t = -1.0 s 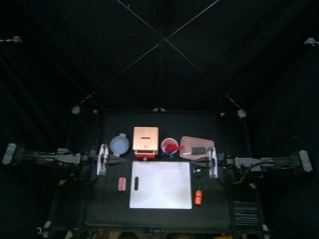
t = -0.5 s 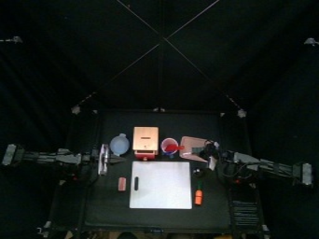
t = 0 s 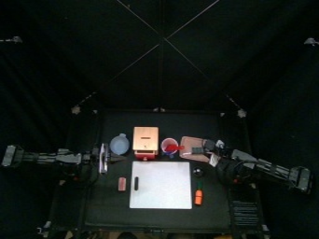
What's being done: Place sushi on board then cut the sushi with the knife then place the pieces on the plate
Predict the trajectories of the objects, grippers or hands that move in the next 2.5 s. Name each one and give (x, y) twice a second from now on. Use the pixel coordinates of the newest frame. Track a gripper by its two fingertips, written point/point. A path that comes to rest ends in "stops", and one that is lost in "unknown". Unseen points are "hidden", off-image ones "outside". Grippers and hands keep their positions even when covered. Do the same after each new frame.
dark green sushi roll: (198, 150) (198, 150) (198, 150) (198, 150) (199, 148) (202, 142)
right gripper: (201, 149)/(199, 152) (197, 147)/(194, 154) (197, 146)/(196, 156) (199, 146)/(198, 155) (200, 146)/(198, 152) (203, 140)/(200, 146)

